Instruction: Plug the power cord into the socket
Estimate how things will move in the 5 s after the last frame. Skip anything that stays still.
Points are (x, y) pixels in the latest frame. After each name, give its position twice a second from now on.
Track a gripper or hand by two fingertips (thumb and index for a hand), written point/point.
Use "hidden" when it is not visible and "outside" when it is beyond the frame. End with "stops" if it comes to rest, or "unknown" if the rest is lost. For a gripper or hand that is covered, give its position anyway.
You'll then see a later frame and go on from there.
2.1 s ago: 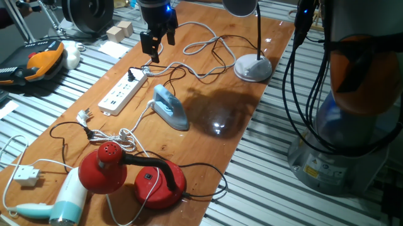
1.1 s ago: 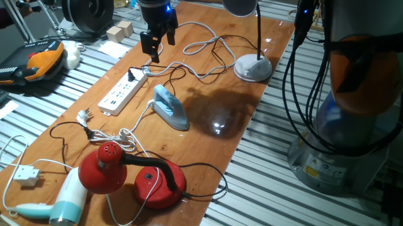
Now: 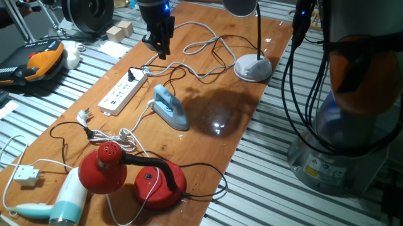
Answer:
operator's hand: (30, 8)/(38, 9) (30, 8)/(38, 9) (30, 8)/(37, 10) (29, 7)/(36, 11) (27, 6)/(34, 10) (26, 4)/(32, 7) (25, 4)/(31, 7) (24, 4)/(30, 8) (24, 4)/(30, 8) (26, 3)/(34, 5) outside
gripper: (162, 58)/(167, 53) (164, 56)/(164, 56) (162, 60)/(162, 60) (158, 65)/(158, 65) (153, 67)/(153, 67) (151, 73)/(151, 73) (149, 78)/(149, 78) (147, 83)/(147, 83) stops

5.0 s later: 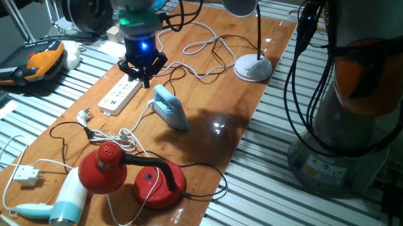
operator's hand: outside outside (29, 3)/(38, 5) (28, 4)/(37, 6) (28, 6)/(36, 6) (27, 7)/(34, 7) (25, 9)/(33, 9) (24, 10)/(31, 10) (23, 11)/(30, 11) stops
gripper: (146, 84)/(146, 84) (146, 85)/(146, 85) (143, 97)/(143, 97) (141, 102)/(141, 102) (136, 102)/(136, 102) (133, 109)/(133, 109) (132, 111)/(132, 110) (129, 113)/(130, 113) (126, 115)/(129, 116) (122, 116)/(131, 118) (123, 118)/(132, 121)

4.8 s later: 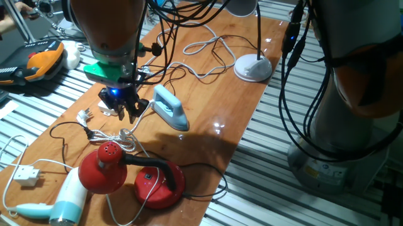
operator's hand: (21, 13)/(28, 12) (21, 14)/(28, 13) (21, 15)/(28, 14) (21, 17)/(28, 15) (21, 17)/(28, 15) (22, 18)/(29, 16) (22, 18)/(29, 16) (16, 11)/(21, 6) (11, 9)/(15, 4) stops
gripper: (122, 117)/(131, 119) (121, 118)/(134, 122) (120, 122)/(135, 126) (123, 126)/(131, 129) (117, 123)/(131, 128) (117, 124)/(132, 129) (118, 124)/(132, 130) (118, 125)/(132, 129) (117, 124)/(132, 129) (117, 125)/(132, 130) (119, 129)/(133, 133)

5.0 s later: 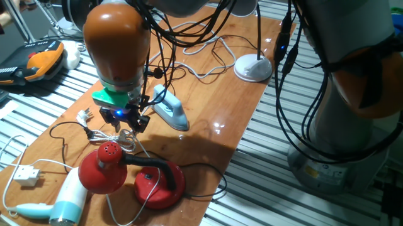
white power cord plug: (124, 134) (124, 134) (124, 134) (123, 134) (123, 134) (124, 126) (126, 116) (128, 105) (130, 100) stops
operator's hand: (13, 10)/(16, 5) (13, 10)/(16, 5) (13, 10)/(16, 5) (13, 10)/(16, 5) (13, 10)/(16, 5) (11, 8)/(15, 4) (9, 6)/(13, 2) (6, 3)/(11, 1) (7, 4)/(12, 1) (9, 6)/(14, 2) (18, 7)/(25, 4)
gripper: (119, 129)/(133, 133) (121, 131)/(130, 134) (120, 132)/(128, 135) (119, 133)/(128, 136) (121, 132)/(126, 133) (122, 128)/(127, 129) (123, 121)/(128, 122) (126, 106)/(131, 107) (129, 99)/(134, 100) stops

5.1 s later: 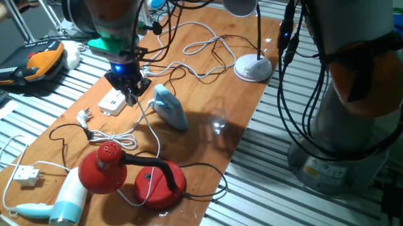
white power cord plug: (131, 99) (130, 97) (128, 88) (126, 80) (125, 78) stops
operator's hand: (20, 8)/(28, 5) (11, 8)/(16, 3) (10, 8)/(14, 3) (9, 8)/(13, 3) (9, 8)/(14, 4) (10, 10)/(14, 5) (10, 11)/(14, 6) (10, 13)/(14, 8) (10, 14)/(14, 9) stops
gripper: (129, 99)/(134, 100) (128, 96)/(133, 97) (126, 86)/(130, 87) (123, 79)/(127, 80) (122, 78)/(127, 80) (123, 79)/(127, 80) (122, 78)/(127, 80) (122, 76)/(126, 77) stops

